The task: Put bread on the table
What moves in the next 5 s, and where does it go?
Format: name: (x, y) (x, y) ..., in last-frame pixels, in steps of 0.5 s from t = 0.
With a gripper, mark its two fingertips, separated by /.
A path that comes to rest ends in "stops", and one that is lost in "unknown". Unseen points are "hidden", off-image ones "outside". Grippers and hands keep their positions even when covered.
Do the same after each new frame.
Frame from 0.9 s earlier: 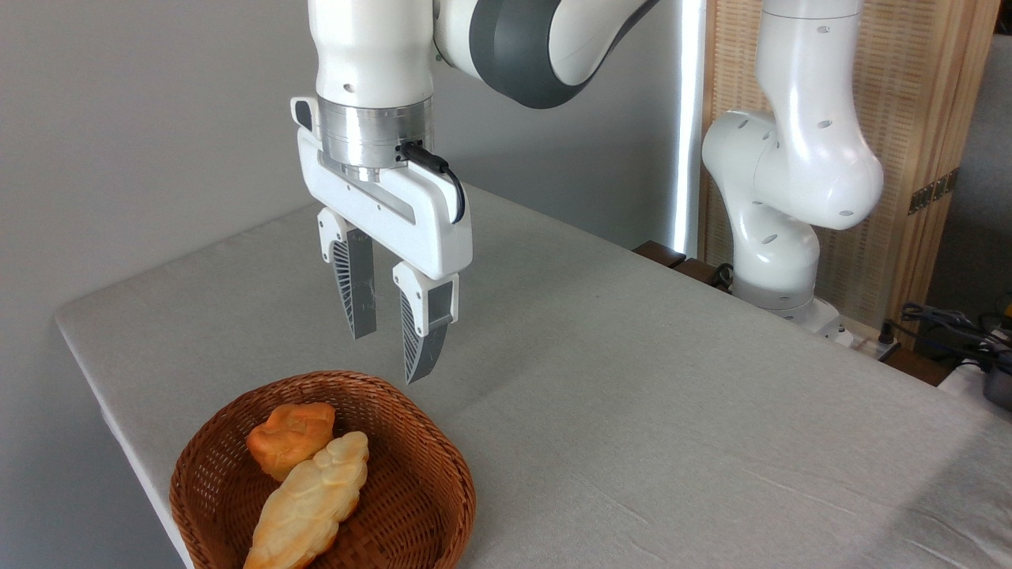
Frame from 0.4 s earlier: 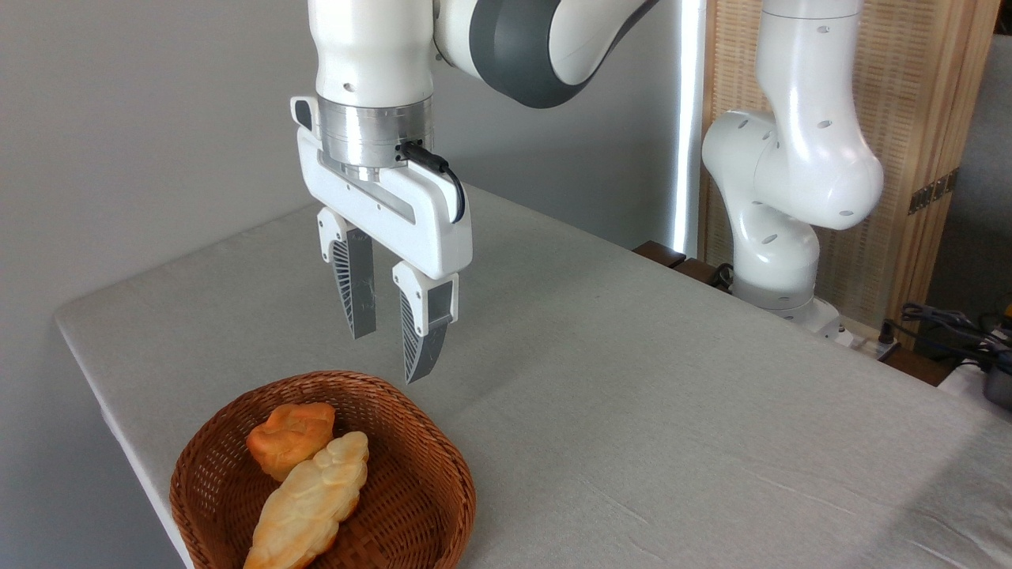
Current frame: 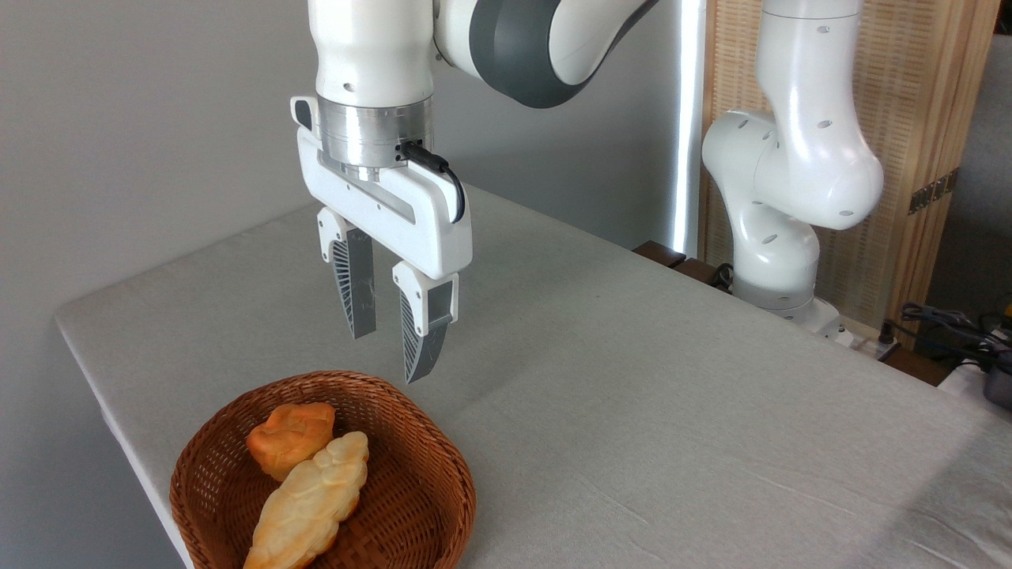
robot gripper: (364, 335)/(417, 379) (359, 332)/(411, 376) (359, 335)/(411, 379) (355, 336)/(408, 381) (335, 346)/(390, 393) (300, 383)/(369, 424) (259, 426)/(347, 457) (264, 448)/(349, 479) (268, 470)/(350, 502) (273, 482)/(351, 512) (278, 484)/(346, 514)

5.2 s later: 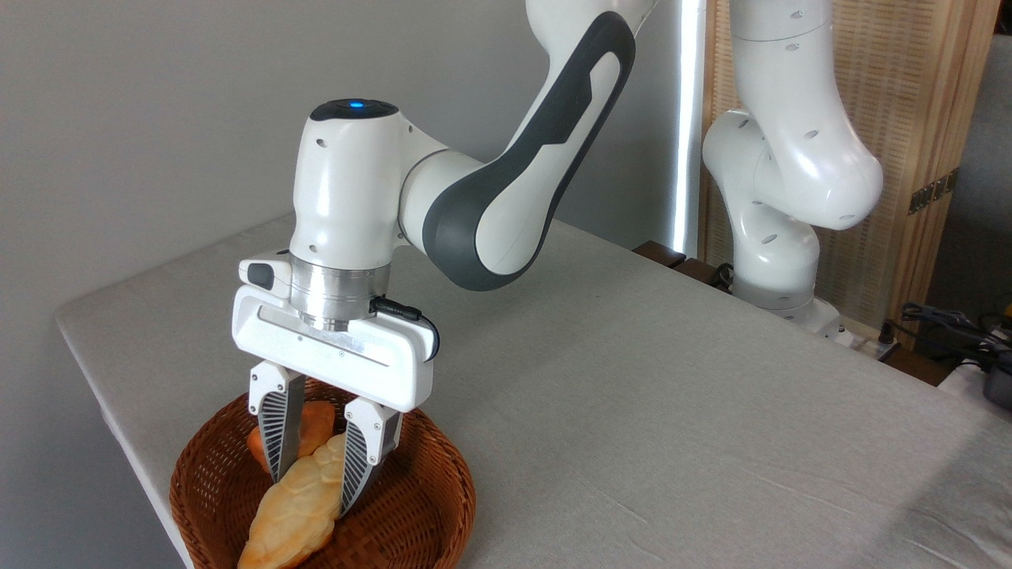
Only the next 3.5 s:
long pale braided bread: (302, 504) (302, 506) (292, 498) (287, 456) (319, 394) (372, 355) (425, 316) (436, 341)
robot gripper: (280, 484)/(343, 514) (283, 484)/(340, 512) (281, 475)/(330, 498) (277, 429)/(330, 451) (310, 365)/(363, 388) (362, 330)/(410, 354) (414, 296)/(457, 319) (411, 298)/(455, 323)

